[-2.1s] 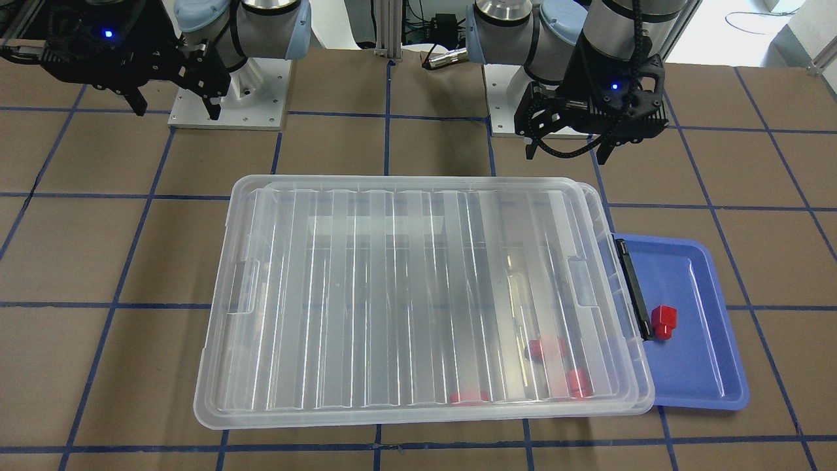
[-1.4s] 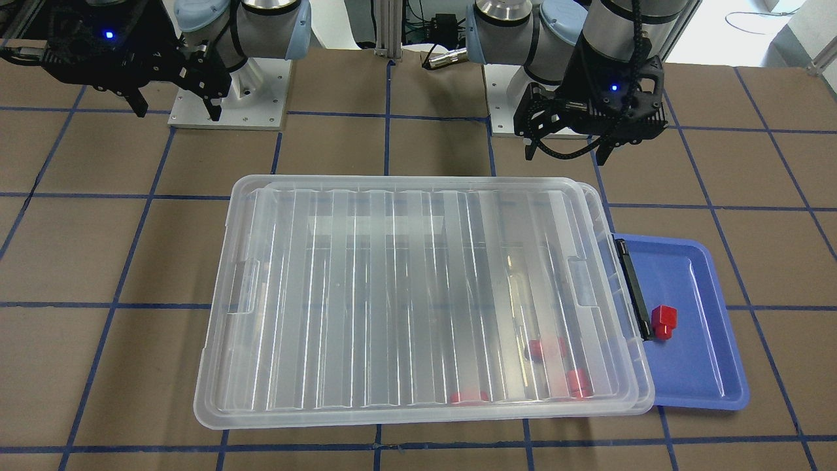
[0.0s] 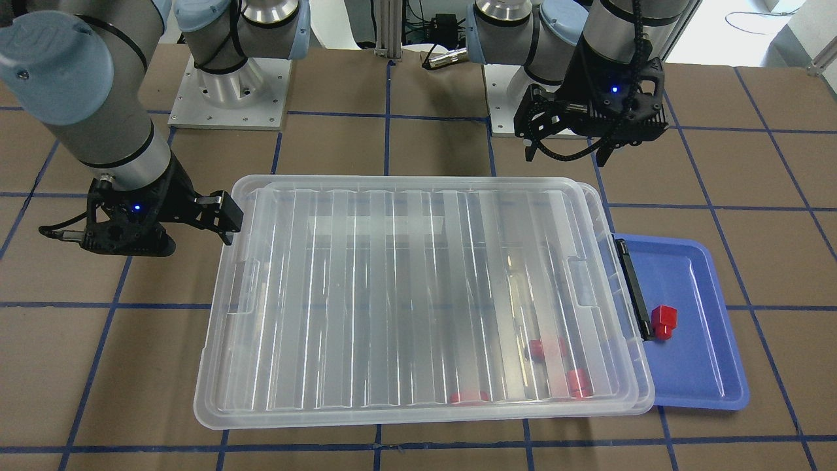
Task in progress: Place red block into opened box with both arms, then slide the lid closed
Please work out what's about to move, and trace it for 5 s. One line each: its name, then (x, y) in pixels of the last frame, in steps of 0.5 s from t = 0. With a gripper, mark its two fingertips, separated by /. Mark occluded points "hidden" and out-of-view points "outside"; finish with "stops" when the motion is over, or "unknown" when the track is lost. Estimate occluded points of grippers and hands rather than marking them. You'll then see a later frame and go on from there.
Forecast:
clear plastic lid: (421, 298) (421, 298) (421, 298) (407, 299) (378, 299) (352, 299) (331, 299) (310, 298) (298, 297) (290, 297) (287, 297)
robot's left gripper: (595, 162)/(531, 157) (594, 164)/(530, 159) (594, 164)/(530, 159) (595, 163)/(530, 158) (595, 164)/(530, 158) (595, 164)/(530, 158) (594, 164)/(530, 159) (594, 164)/(530, 159) (597, 164)/(532, 159) (658, 182)/(595, 174) (726, 233)/(668, 216)
robot's right gripper: (227, 239)/(165, 236) (234, 256)/(175, 254) (236, 261)/(178, 259) (227, 263)/(168, 260) (200, 264)/(141, 258) (174, 265)/(116, 257) (154, 266)/(95, 257) (133, 264)/(73, 257) (121, 262)/(59, 255) (112, 261)/(51, 254) (112, 255)/(49, 248)

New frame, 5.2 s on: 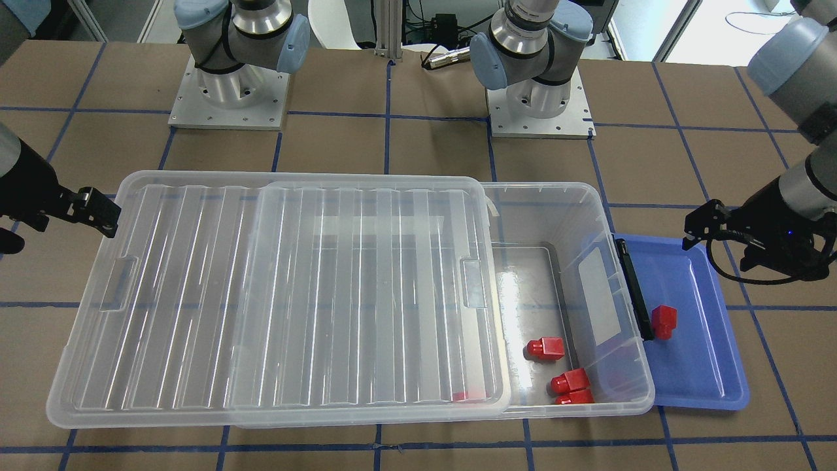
red block: (664, 321) (664, 321) (664, 321) (664, 321) (662, 302) (660, 282) (627, 277) (585, 276) (551, 276) (542, 277) (533, 277)
robot's left gripper: (736, 263)/(683, 244) (718, 304)/(670, 284) (695, 317)/(651, 300) (679, 320)/(651, 311) (685, 311)/(669, 306) (680, 280)/(661, 274) (598, 255)/(578, 252) (564, 260)/(545, 258) (551, 265)/(534, 263) (541, 268)/(525, 267) (536, 269)/(520, 267)
robot's right gripper: (111, 235)/(48, 228) (119, 213)/(54, 206) (133, 211)/(68, 206) (145, 205)/(81, 202) (158, 182)/(94, 177) (160, 164)/(95, 159) (161, 165)/(97, 160) (162, 166)/(97, 161) (157, 127)/(90, 122) (159, 122)/(91, 117) (160, 129)/(93, 124)

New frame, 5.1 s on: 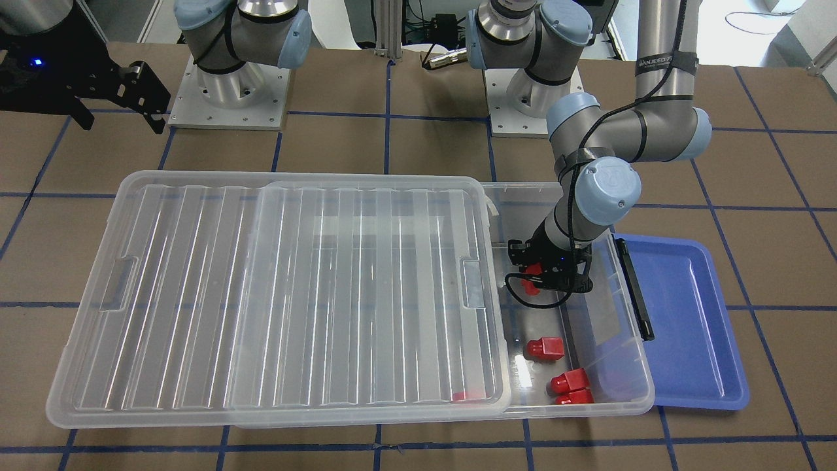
clear plastic lid: (285, 297) (285, 297) (285, 297) (285, 297) (285, 297) (285, 297) (290, 297) (299, 297) (315, 297) (348, 297) (382, 297)
robot's left gripper: (535, 269)/(520, 268) (543, 272)/(517, 270) (560, 266)/(514, 263) (588, 226)/(534, 224) (610, 180)/(547, 177) (612, 167)/(548, 164) stops
robot's right gripper: (158, 131)/(92, 126) (131, 140)/(67, 131) (112, 172)/(49, 162) (100, 210)/(36, 201) (86, 239)/(23, 231) (74, 252)/(11, 246) (85, 253)/(24, 249) (102, 253)/(42, 251) (125, 255)/(65, 255) (160, 257)/(101, 256) (197, 257)/(139, 256)

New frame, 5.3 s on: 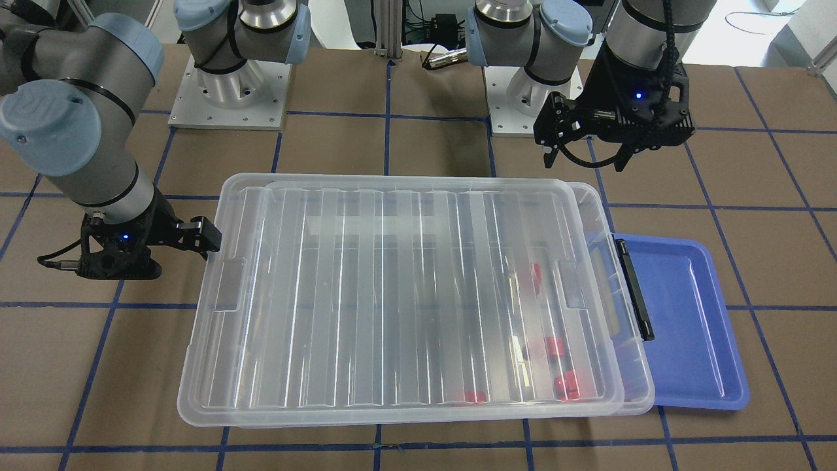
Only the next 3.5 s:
clear plastic lid: (399, 297) (407, 297) (416, 297) stops
robot's right gripper: (207, 256)/(149, 256) (215, 256)/(157, 256) (223, 255)/(166, 256) (216, 228)/(156, 227) (213, 141)/(149, 139) (227, 123)/(163, 123) stops

